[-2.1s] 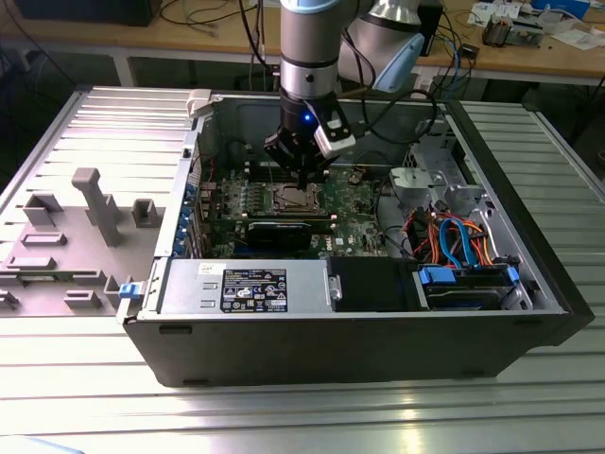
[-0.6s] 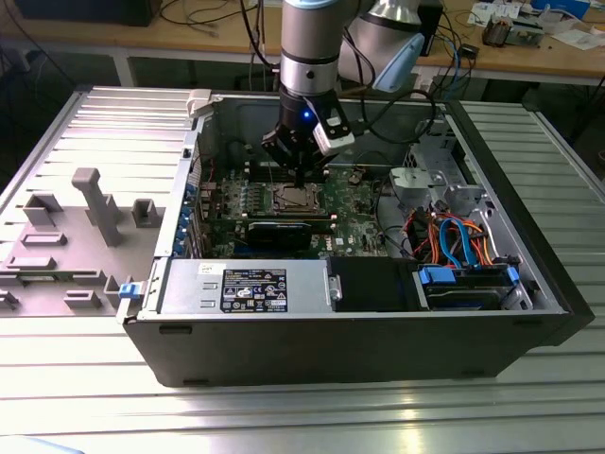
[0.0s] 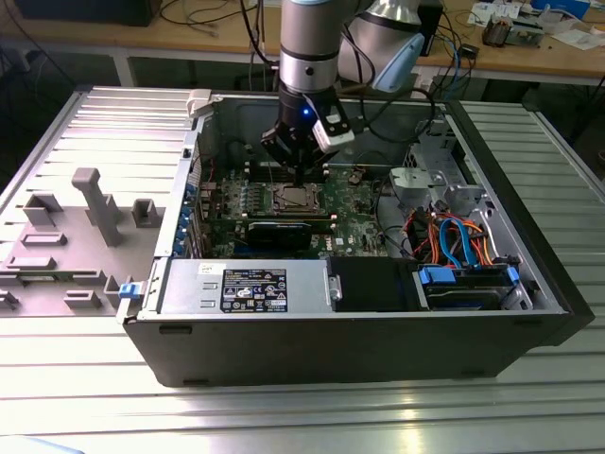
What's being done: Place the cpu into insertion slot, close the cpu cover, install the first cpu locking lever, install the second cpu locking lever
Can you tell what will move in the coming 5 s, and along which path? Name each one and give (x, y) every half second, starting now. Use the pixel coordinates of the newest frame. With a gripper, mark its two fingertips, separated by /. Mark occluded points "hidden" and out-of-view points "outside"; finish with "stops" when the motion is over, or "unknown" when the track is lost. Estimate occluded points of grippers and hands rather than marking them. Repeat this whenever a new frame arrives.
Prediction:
gripper: (299, 184)/(299, 184) (297, 183)/(297, 183) (296, 180)/(296, 180) (291, 179)/(291, 179) (285, 176)/(284, 176) (278, 174)/(277, 174) (272, 173)/(272, 173) (267, 172)/(267, 172) (261, 171)/(261, 171) (258, 170)/(258, 170) (258, 167)/(258, 167)

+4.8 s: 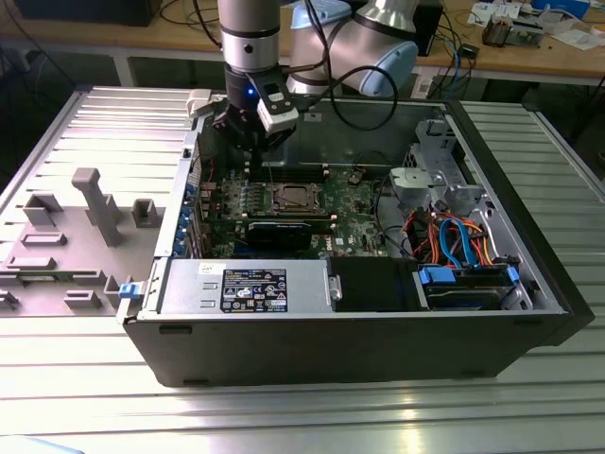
metal CPU locking lever: (270, 172) (270, 172) (271, 172) (272, 172) (273, 171) (279, 172) (285, 173) (290, 174) stops
gripper: (258, 168)/(258, 168) (258, 163)/(258, 163) (258, 163)/(258, 163) (262, 163)/(261, 163) (268, 163)/(268, 163) (273, 163)/(272, 163) (273, 166)/(273, 166) (273, 168)/(273, 168) (274, 171)/(274, 171) (277, 174)/(277, 174) (278, 176)/(278, 176)

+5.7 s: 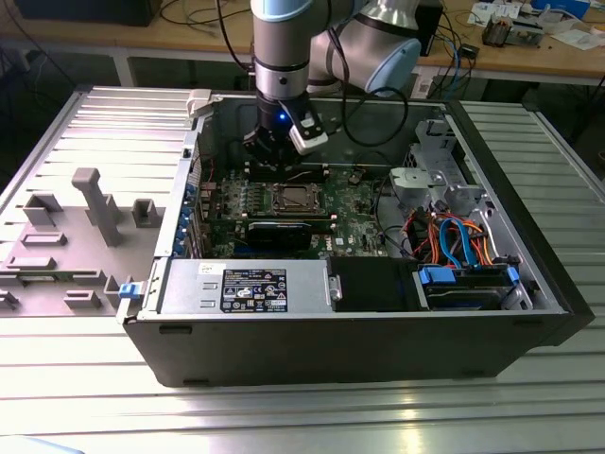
gripper: (282, 180)/(281, 180) (286, 182)/(285, 182) (291, 183)/(290, 183) (294, 183)/(293, 183) (294, 178)/(294, 178) (294, 179)/(294, 179) (294, 181)/(293, 181) (295, 182)/(295, 182) (298, 182)/(298, 182) (306, 181)/(305, 181) (305, 180)/(305, 180)

